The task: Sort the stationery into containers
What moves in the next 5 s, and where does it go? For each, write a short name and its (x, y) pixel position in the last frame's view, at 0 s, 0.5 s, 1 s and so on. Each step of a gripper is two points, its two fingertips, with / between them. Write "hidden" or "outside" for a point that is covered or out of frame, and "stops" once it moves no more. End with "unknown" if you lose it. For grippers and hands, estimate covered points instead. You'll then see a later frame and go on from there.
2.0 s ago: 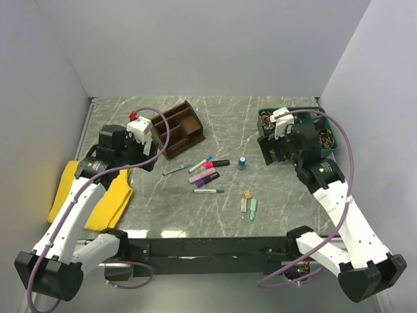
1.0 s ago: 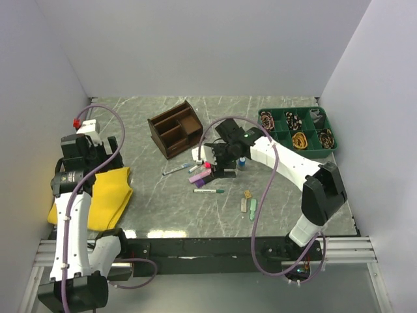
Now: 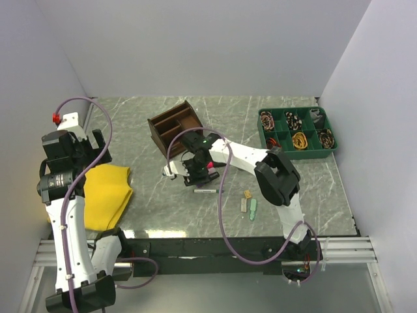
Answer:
light pink highlighter: (202, 175) (203, 175) (203, 175) (186, 152) (171, 128) (171, 112) (172, 107) (170, 113) (172, 118) (173, 122) (171, 124)
robot's left gripper: (80, 156)/(107, 149) (83, 158)/(109, 150) (85, 160)/(111, 152) (92, 162)/(116, 155) (95, 162)/(118, 154) (96, 163)/(119, 155) (96, 161)/(118, 153) (96, 160)/(118, 152) (96, 159)/(118, 151) (96, 156)/(118, 148) (95, 148)/(119, 142)
robot's right gripper: (198, 185)/(193, 174) (194, 185)/(191, 174) (194, 182)/(192, 178) (183, 165)/(183, 160) (161, 116)/(164, 112) (164, 102)/(168, 98) (165, 100)/(170, 97) (162, 107)/(167, 104) (165, 115)/(170, 112) (166, 112)/(184, 99) (202, 161)/(198, 146)

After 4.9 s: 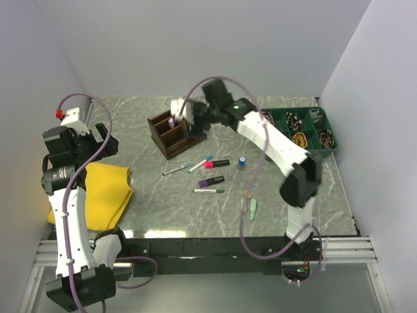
light pink highlighter: (172, 123) (167, 126) (164, 132) stops
black highlighter with pink cap: (217, 164) (217, 164) (217, 164) (217, 164) (216, 162) (213, 157) (197, 142) (181, 126) (168, 114) (167, 122) (165, 132)
robot's left gripper: (94, 147)/(117, 141) (94, 150)/(118, 144) (92, 152)/(115, 145) (93, 153)/(115, 146) (94, 154)/(116, 147) (96, 154)/(117, 146) (99, 157)/(120, 149) (98, 160)/(119, 151) (98, 160)/(119, 151) (98, 160)/(119, 151) (100, 157)/(120, 148)
robot's right gripper: (188, 136)/(187, 117) (217, 178)/(211, 165) (213, 169)/(208, 158) (212, 170)/(209, 162) (211, 171)/(208, 165) (205, 163)/(204, 158) (170, 120)/(172, 114) (159, 114)/(162, 109) (159, 112)/(162, 107) (160, 117)/(163, 113) (161, 128)/(171, 115)

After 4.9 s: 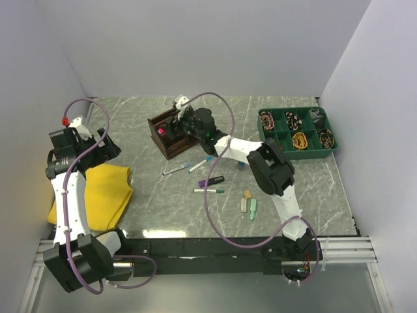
black highlighter with purple cap: (211, 181) (211, 181) (211, 181) (206, 173) (198, 157) (189, 142) (180, 122) (170, 113) (170, 116) (170, 118) (169, 124)
robot's left gripper: (100, 158)/(120, 149) (95, 148)/(116, 139) (95, 150)/(116, 142) (94, 153)/(115, 144) (95, 155)/(115, 146) (94, 158)/(114, 148) (97, 162)/(117, 152) (96, 161)/(116, 152) (96, 161)/(116, 151) (98, 159)/(118, 149) (100, 158)/(120, 149)
robot's right gripper: (160, 126)/(170, 115) (187, 155)/(183, 139) (211, 183)/(205, 171) (207, 188)/(201, 177) (203, 188)/(199, 181) (181, 155)/(181, 149) (171, 117)/(173, 113) (162, 108)/(165, 104) (161, 111)/(164, 107) (162, 113)/(166, 109) (160, 118)/(168, 110)

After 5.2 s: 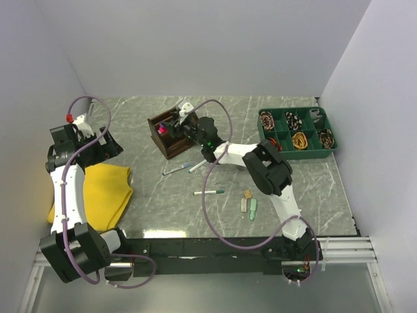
slim pen with pale blue cap: (177, 169) (177, 169) (177, 169) (177, 169) (177, 169) (178, 168) (178, 148) (178, 124) (178, 124) (180, 129) (178, 135)
robot's left gripper: (103, 157)/(122, 149) (133, 150)/(152, 154) (169, 157)/(177, 168) (176, 162)/(182, 172) (182, 160)/(187, 167) (184, 164)/(186, 166) (190, 150)/(190, 150) (182, 122)/(182, 122) (183, 119)/(183, 119) (184, 124)/(184, 125) (180, 123)/(185, 127)
robot's right gripper: (162, 121)/(170, 113) (188, 102)/(203, 87) (227, 131)/(240, 119) (236, 133)/(249, 121) (237, 133)/(250, 122) (240, 133)/(253, 123) (239, 129)/(252, 120) (237, 122)/(249, 112) (234, 124)/(246, 113) stops

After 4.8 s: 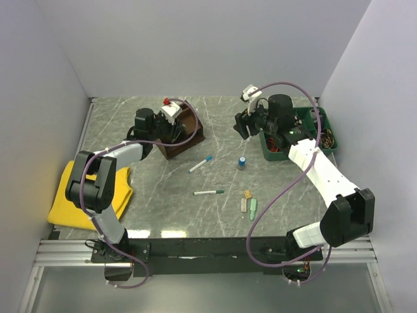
white marker with blue cap: (200, 164) (200, 164) (200, 164) (200, 164) (199, 163) (198, 150) (185, 137) (177, 126) (177, 134) (177, 137) (177, 138)
robot's left gripper: (181, 124)/(185, 127) (177, 120)/(183, 126) (205, 142)/(209, 151) (205, 152)/(210, 159) (204, 158)/(206, 162) (206, 159)/(206, 159) (188, 119)/(188, 119) (182, 123)/(182, 123) (184, 130)/(184, 130) (181, 135)/(181, 135) (176, 130)/(182, 137)
robot's right gripper: (234, 127)/(245, 116) (233, 127)/(244, 117) (236, 129)/(249, 118) (251, 116)/(267, 109) (257, 119)/(273, 114) (256, 120)/(272, 115) (251, 113)/(266, 108) (251, 113)/(265, 107) (250, 116)/(264, 110) (246, 118)/(260, 111) (245, 119)/(258, 113)

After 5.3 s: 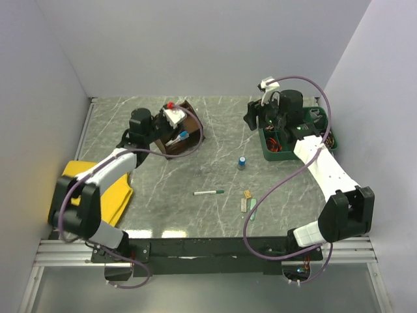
white marker with green cap: (208, 192) (208, 192) (208, 192) (209, 192) (204, 180) (192, 152) (180, 127) (179, 130) (173, 134) stops
robot's left gripper: (180, 115)/(187, 125) (197, 158)/(200, 166) (210, 184)/(212, 194) (212, 186)/(215, 193) (216, 189)/(216, 189) (197, 122)/(197, 122) (187, 123)/(187, 123) (187, 126)/(187, 126) (180, 131)/(180, 131) (178, 132)/(178, 133) (173, 132)/(175, 136)
robot's right gripper: (244, 118)/(258, 111) (255, 110)/(270, 107) (259, 107)/(273, 105) (259, 109)/(273, 107) (260, 111)/(274, 110) (260, 105)/(274, 103) (260, 106)/(274, 104) (256, 109)/(270, 106) (252, 111)/(266, 108) (243, 113)/(257, 109) (240, 113)/(254, 109)

